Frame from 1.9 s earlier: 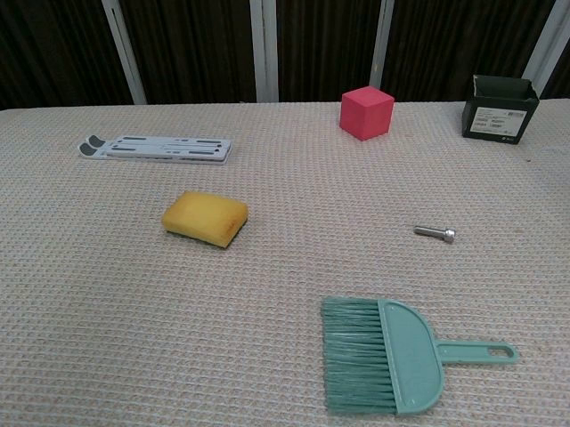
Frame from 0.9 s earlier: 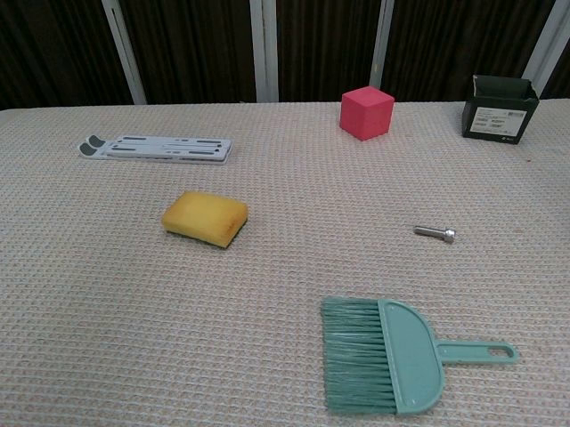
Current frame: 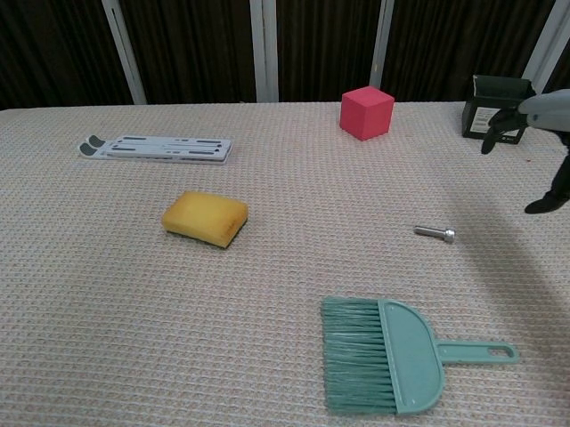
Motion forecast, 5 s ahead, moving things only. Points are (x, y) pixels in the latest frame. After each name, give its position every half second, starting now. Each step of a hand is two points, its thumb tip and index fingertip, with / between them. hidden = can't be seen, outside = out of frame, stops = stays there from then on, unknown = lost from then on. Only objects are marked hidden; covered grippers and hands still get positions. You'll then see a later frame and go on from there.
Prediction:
right robot hand: (528, 210)/(484, 150) (485, 210)/(464, 164) (453, 221)/(448, 181) (433, 226)/(433, 190) (427, 230)/(427, 200) (424, 234)/(424, 208) (422, 233)/(424, 212) (422, 234)/(423, 215) (421, 238)/(422, 221) (425, 239)/(425, 225) (427, 239)/(426, 225)

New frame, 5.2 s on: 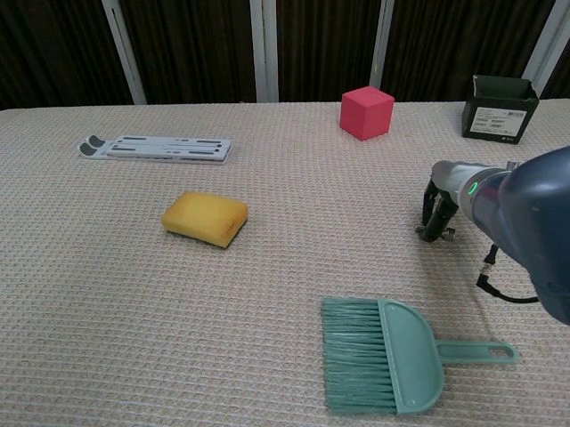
silver bolt: (436, 232) (429, 220) (423, 207) (422, 184) (431, 180) (432, 205) (434, 216) (436, 220) (440, 220) (443, 221) (446, 222)
right robot hand: (427, 238)/(426, 225) (418, 224)/(418, 212) (414, 204)/(418, 193) (417, 179)/(420, 171) (427, 175)/(430, 168) (428, 201)/(431, 192) (430, 212)/(432, 204) (432, 216)/(435, 208) (436, 215)/(438, 207) (439, 217)/(442, 208) (444, 219)/(447, 210)

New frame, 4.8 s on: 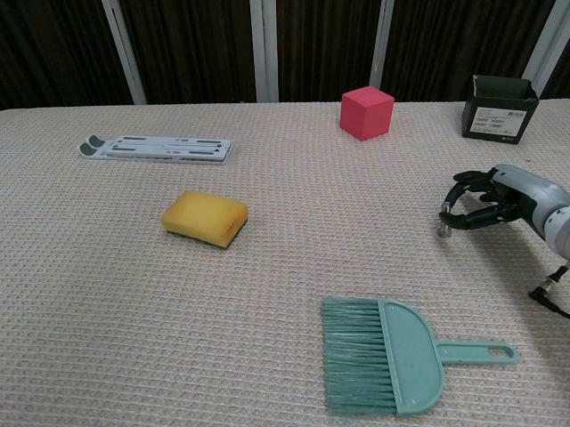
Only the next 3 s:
right robot hand: (443, 217)/(446, 208) (446, 222)/(448, 213) (446, 226)/(445, 212) (447, 226)/(447, 212) (450, 222)/(448, 209) (448, 220)/(446, 206) (458, 192)/(452, 174)

